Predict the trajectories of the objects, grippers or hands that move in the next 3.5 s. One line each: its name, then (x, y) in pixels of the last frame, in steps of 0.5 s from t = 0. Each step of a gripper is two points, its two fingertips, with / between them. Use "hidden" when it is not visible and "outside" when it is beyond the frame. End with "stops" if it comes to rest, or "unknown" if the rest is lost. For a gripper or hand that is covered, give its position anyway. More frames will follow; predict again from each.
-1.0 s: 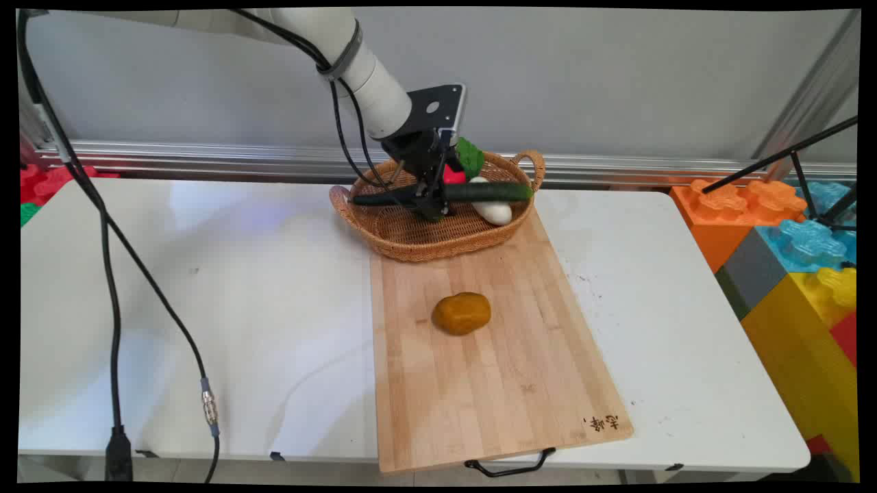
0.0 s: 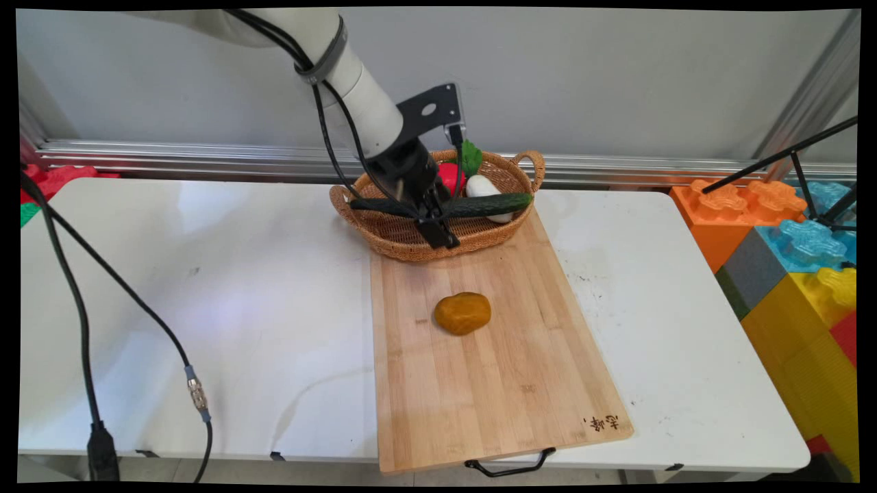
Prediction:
yellow-brown potato: (463, 312) (463, 312) (463, 312) (463, 312) (463, 308) (460, 292) (434, 238) (409, 184)
black robot gripper: (444, 246)/(455, 242) (445, 286)/(459, 284) (455, 313)/(464, 305) (459, 325)/(460, 305) (461, 326)/(458, 300) (456, 310)/(455, 284) (433, 253)/(430, 230) (411, 197)/(406, 177)

